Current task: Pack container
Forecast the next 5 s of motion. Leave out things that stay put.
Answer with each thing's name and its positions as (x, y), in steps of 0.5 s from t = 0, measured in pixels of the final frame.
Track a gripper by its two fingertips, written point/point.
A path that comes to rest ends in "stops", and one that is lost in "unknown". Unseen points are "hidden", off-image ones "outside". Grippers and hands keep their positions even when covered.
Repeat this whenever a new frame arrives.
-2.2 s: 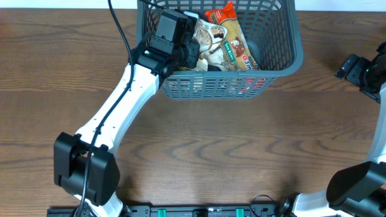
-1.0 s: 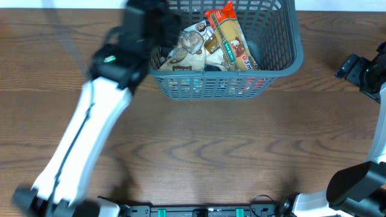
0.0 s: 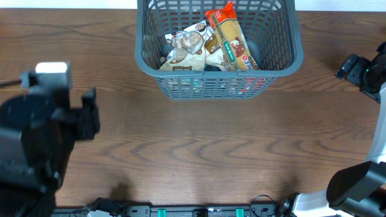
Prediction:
robot's left gripper: (51, 94)/(87, 93) (54, 135)/(86, 127) (57, 171)/(85, 160) (58, 174)/(97, 161) (54, 167)/(93, 153) (68, 144)/(103, 131) (68, 139)/(101, 126) (67, 136)/(98, 122) (75, 131)/(108, 124) (87, 131)/(119, 127) (87, 131)/(119, 127)

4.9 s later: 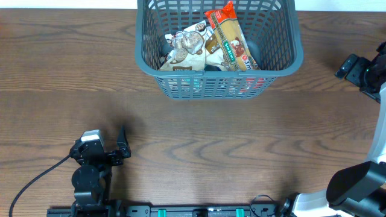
robot's right gripper: (344, 73)/(375, 92) (344, 73)/(375, 92) (344, 73)/(375, 92) (344, 73)/(375, 92) (344, 74)/(375, 92) (346, 65)/(377, 83) (350, 35)/outside (341, 42)/(381, 58) (325, 84)/(360, 97) (307, 101)/(344, 109) (303, 108)/(338, 116)

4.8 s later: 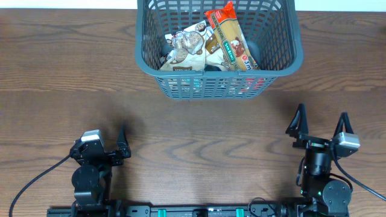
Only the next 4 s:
robot's right gripper: (306, 105)/(342, 113) (295, 110)/(332, 115) (291, 112)/(327, 116) (281, 119)/(314, 122) stops

